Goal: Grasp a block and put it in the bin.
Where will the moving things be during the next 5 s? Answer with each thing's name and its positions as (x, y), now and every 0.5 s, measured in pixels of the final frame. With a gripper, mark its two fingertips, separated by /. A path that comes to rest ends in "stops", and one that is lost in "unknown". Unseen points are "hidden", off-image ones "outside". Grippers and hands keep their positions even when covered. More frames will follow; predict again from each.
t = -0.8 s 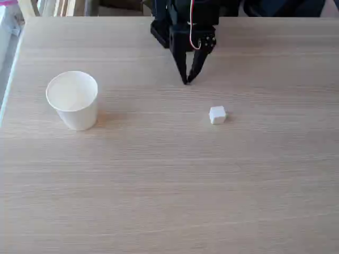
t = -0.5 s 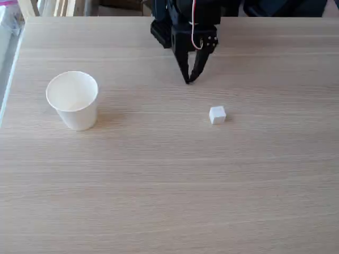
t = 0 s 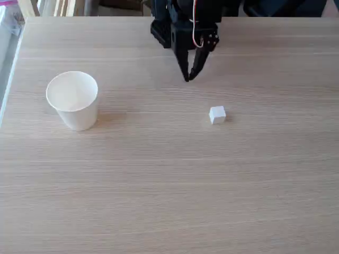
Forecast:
white cube: (217, 115) (217, 115) (217, 115) (217, 115) (217, 115) (217, 115) (217, 115) (216, 115) (214, 115) (210, 116) (181, 114)
gripper: (189, 81)/(189, 81) (194, 80)/(197, 80) (194, 83)/(212, 82) (200, 90)/(220, 88) (208, 105)/(228, 103) (210, 111)/(231, 109) (210, 118)/(231, 116) (211, 120)/(227, 119) (208, 118)/(225, 117) (207, 117)/(217, 117) (183, 118)/(194, 118)

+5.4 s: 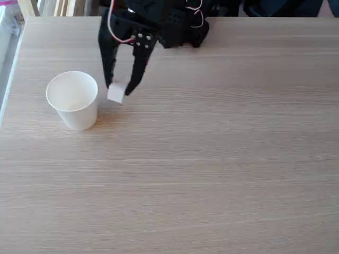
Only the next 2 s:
white cube: (117, 93) (71, 83) hidden (79, 109) (79, 109)
gripper: (113, 91)/(124, 95) (68, 81)/(77, 86) (67, 84)/(83, 92) (104, 85)/(106, 86) (188, 86)/(188, 86)

